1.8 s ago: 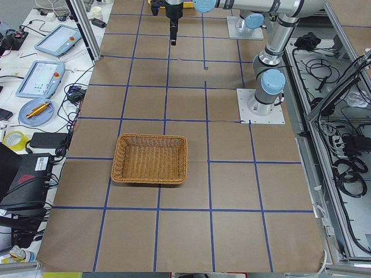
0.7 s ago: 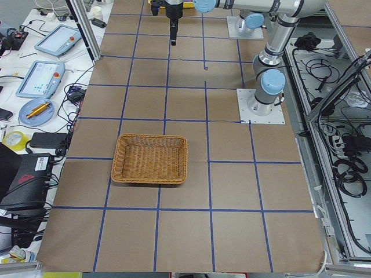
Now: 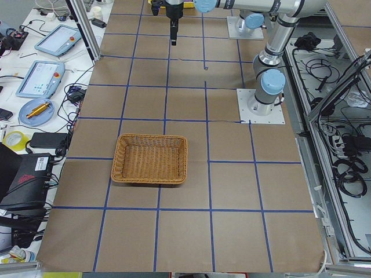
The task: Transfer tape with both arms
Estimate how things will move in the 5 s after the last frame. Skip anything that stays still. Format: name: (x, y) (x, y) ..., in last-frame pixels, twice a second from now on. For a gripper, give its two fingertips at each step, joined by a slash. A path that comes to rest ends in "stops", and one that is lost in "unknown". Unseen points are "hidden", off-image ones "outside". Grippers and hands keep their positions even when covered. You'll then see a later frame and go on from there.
robot's right gripper: outside outside outside outside outside outside outside (172, 3)/outside outside outside outside

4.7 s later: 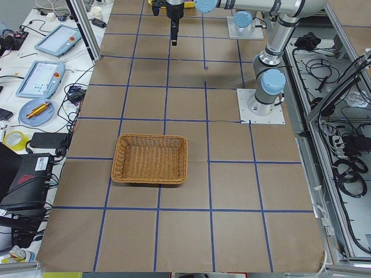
yellow tape roll: hidden hidden (157, 31) (158, 47) (158, 56) stops
robot's left gripper: (174, 46)/(175, 35) (174, 46)/(175, 35) (174, 46)/(175, 35) (174, 46)/(175, 35) (174, 46)/(175, 35) (174, 45)/(175, 34) (172, 45)/(172, 34) (162, 43)/(163, 32) (155, 54)/(155, 43) (155, 62)/(156, 51) (157, 66)/(157, 57)
robot's right gripper: outside (158, 10)/(159, 8) (155, 37)/(156, 35) (155, 54)/(156, 52) (155, 59)/(157, 57) (155, 47)/(158, 40) (159, 17)/(159, 8) outside outside outside outside

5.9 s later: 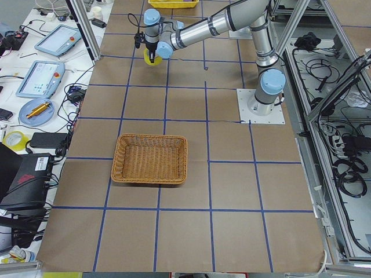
yellow tape roll: (153, 56) (146, 68) (144, 100) (146, 137) (147, 144) (149, 151) (150, 158) stops
robot's left gripper: (153, 63)/(153, 61) (144, 70)/(144, 67) (141, 108)/(142, 105) (140, 150)/(142, 146) (144, 164)/(146, 160) (145, 167)/(147, 161) (141, 161)/(148, 147) (143, 106)/(148, 91) (165, 57)/(165, 44) (169, 44)/(169, 32) (167, 45)/(167, 33)

